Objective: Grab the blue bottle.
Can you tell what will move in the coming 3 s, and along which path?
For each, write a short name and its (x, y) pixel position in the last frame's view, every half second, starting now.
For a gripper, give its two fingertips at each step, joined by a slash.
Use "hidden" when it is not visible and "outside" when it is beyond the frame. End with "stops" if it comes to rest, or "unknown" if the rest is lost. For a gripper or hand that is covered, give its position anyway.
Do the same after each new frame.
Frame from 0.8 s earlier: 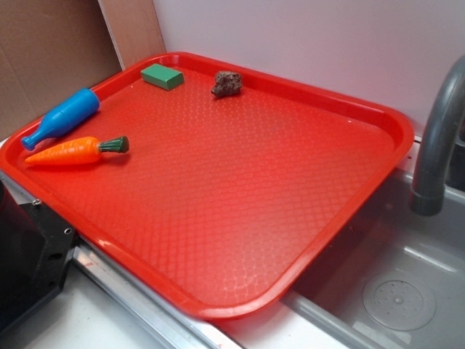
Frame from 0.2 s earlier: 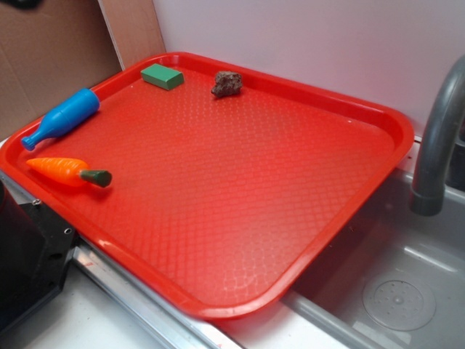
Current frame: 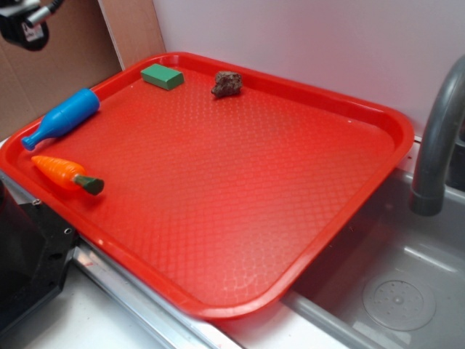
blue bottle: (65, 117) (65, 117) (65, 117) (79, 112) (93, 107) (85, 63) (76, 19)
robot's right gripper: outside/(31, 46) (20, 70)/(51, 89) (34, 103)/(59, 122) (56, 113)/(78, 134) (86, 115)/(104, 132) (98, 107)/(114, 125) (74, 34)/(94, 50)

